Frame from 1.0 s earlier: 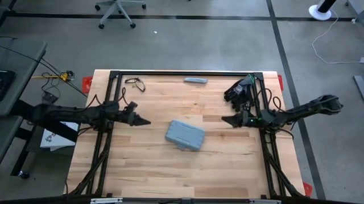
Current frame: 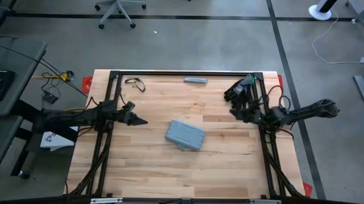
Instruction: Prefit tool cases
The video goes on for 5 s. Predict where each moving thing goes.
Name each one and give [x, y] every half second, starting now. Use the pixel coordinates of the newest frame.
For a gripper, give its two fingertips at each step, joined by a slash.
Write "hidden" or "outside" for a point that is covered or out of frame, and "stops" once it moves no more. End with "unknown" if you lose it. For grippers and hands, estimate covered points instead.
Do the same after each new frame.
robot's left gripper: [148, 123]/[148, 122] [145, 122]/[144, 122] [145, 102]/[145, 102] stops
robot's right gripper: [231, 110]/[231, 110] [228, 119]/[228, 119] [228, 125]/[228, 125] stops

